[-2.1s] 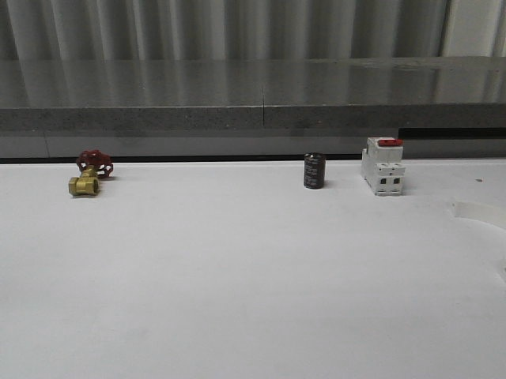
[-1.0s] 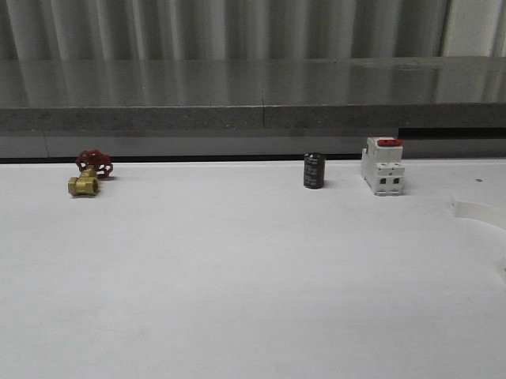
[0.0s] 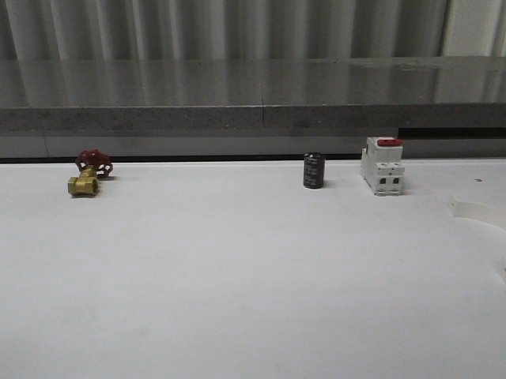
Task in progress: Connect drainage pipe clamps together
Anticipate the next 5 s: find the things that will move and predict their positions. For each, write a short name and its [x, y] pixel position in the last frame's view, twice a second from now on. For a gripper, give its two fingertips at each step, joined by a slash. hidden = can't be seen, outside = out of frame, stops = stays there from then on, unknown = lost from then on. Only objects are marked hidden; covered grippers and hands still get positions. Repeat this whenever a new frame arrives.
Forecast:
white half-ring pipe clamp: hidden hidden hidden hidden hidden hidden [17, 142] [123, 198] [156, 224] [165, 241] [170, 250]
robot's left gripper: outside outside outside outside outside outside outside [100, 197]/[117, 198] [137, 250]/[154, 250] [129, 251]/[170, 251] [115, 171]/[173, 172]

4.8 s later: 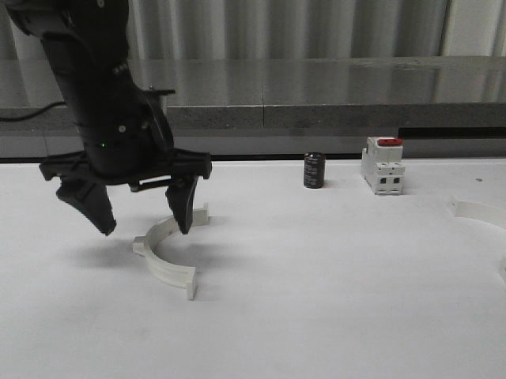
robot's left gripper: [123, 234]/[181, 234] [36, 79]/[102, 79] outside outside outside stops

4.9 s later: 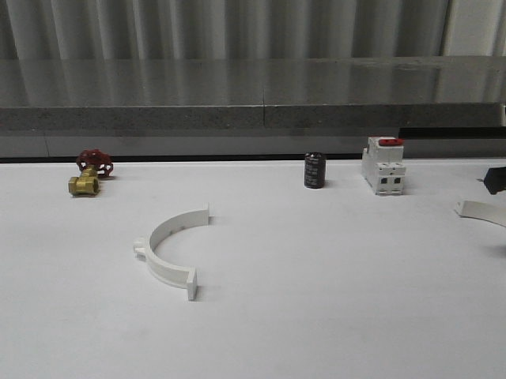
white half-ring pipe clamp: [504, 234] [482, 218] [336, 196] [270, 226] [241, 245] [235, 249] [232, 251] stops
robot's right gripper: outside outside [354, 206]/[373, 209] [282, 230]/[300, 231] [261, 243]/[279, 244] [257, 244]/[275, 246] [253, 245]/[271, 246] [241, 245]/[279, 249] [250, 179]/[291, 179] [364, 87]/[410, 83] outside

